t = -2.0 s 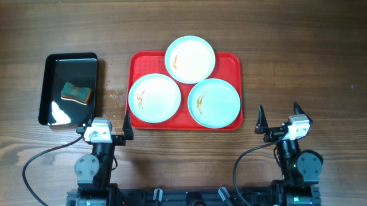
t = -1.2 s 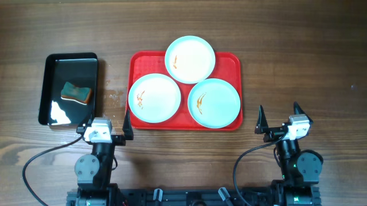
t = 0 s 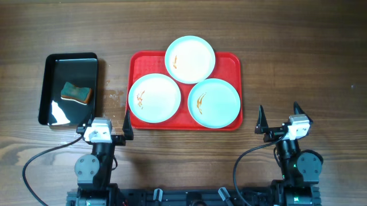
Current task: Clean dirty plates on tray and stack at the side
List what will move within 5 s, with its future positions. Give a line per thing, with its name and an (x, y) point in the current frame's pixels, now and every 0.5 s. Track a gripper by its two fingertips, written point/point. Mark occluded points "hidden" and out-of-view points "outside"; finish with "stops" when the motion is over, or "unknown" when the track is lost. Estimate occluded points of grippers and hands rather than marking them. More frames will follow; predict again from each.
robot's left gripper: (92, 110)/(124, 111) (92, 110)/(124, 111) (92, 110)/(124, 111) (92, 110)/(124, 111) (92, 110)/(124, 111) (120, 107)/(148, 121) (141, 120)/(161, 151) (85, 82)/(116, 79) (70, 75)/(94, 56) (55, 96)/(68, 75) (62, 99)/(73, 83)

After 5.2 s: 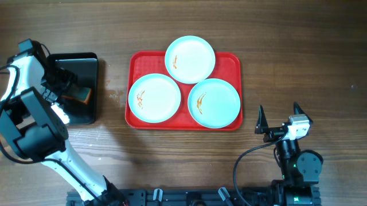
robot's left gripper: (64, 100)/(75, 84) (65, 96)/(73, 84) (71, 92)/(71, 92) (66, 110)/(80, 88) (79, 100)/(86, 89) (82, 91)/(82, 91) (74, 103)/(88, 81) (80, 99)/(87, 88) (81, 100)/(88, 89) (85, 96)/(85, 96) (70, 105)/(83, 84)

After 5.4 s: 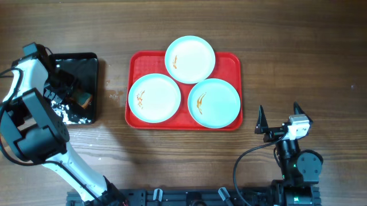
green and orange sponge: (80, 97) (79, 98) (79, 98) (80, 98) (81, 98) (74, 89) (58, 69) (61, 73) (57, 65) (49, 49) (41, 32)
robot's left gripper: (71, 100)/(79, 88) (70, 103)/(80, 87) (74, 101)/(82, 88) (74, 101)/(82, 89) (76, 99)/(80, 93) (73, 90)/(73, 90) (42, 52)/(42, 52) (53, 63)/(53, 63) (16, 21)/(16, 21) (64, 70)/(64, 70) (19, 11)/(19, 11)

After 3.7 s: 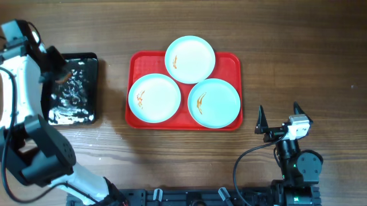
green and orange sponge: (62, 75) (54, 59) (46, 42) (38, 26) (43, 33) (51, 35) (78, 29) (131, 64) (162, 94) (161, 96) (160, 97)
robot's left gripper: (56, 66)/(56, 66) (16, 20)/(16, 20) (59, 58)/(59, 58) (40, 32)/(40, 32) (57, 57)/(57, 57) (65, 68)/(65, 68) (71, 22)/(71, 22) (148, 59)/(148, 59) (163, 92)/(163, 92) (159, 94)/(159, 94) (160, 93)/(160, 93)
robot's right gripper: (262, 106)/(294, 103) (262, 106)/(294, 103) (262, 106)/(294, 103) (262, 106)/(294, 103) (262, 106)/(294, 103) (262, 106)/(294, 103) (262, 106)/(294, 103) (262, 106)/(294, 103) (262, 106)/(294, 103) (262, 106)/(294, 103) (247, 120)/(256, 107)

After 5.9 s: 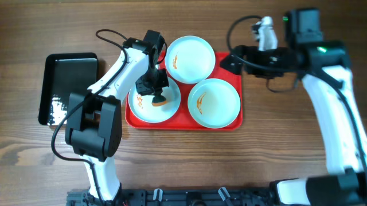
green and orange sponge: (159, 97) (153, 95) (151, 95) (149, 95) (148, 94) (148, 94) (150, 98) (155, 101) (158, 97) (161, 96) (163, 98)
robot's left gripper: (159, 93)/(159, 93) (152, 90)/(152, 90) (151, 90)/(151, 90) (148, 89)/(148, 89) (146, 89)/(147, 89) (146, 89)/(147, 89) (147, 90)/(147, 90) (154, 97)/(155, 97) (158, 90)/(158, 90) (156, 91)/(163, 89) (165, 93)/(165, 93)
robot's right gripper: (220, 64)/(242, 67) (187, 76)/(198, 77) (177, 88)/(187, 87) (178, 91)/(186, 90) (178, 94)/(184, 92) (178, 95)/(181, 94) (175, 98)/(176, 98) (177, 91)/(177, 91) (180, 91)/(180, 91) (184, 90)/(184, 90) (184, 90)/(184, 90)

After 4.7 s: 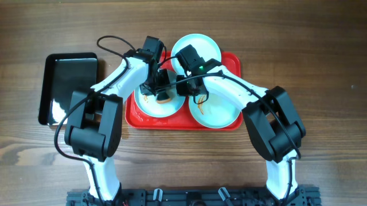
green and orange sponge: (163, 96) (164, 99) (157, 99) (145, 102) (143, 102) (142, 102) (142, 101) (156, 95) (159, 98) (147, 102) (158, 98)
robot's left gripper: (164, 89)/(164, 89) (164, 93)/(165, 93) (153, 91)/(153, 91) (138, 97)/(138, 97) (152, 83)/(152, 83) (161, 86)/(161, 86) (137, 93)/(137, 93) (158, 85)/(158, 85) (157, 92)/(157, 92) (138, 96)/(138, 96) (157, 89)/(157, 89)

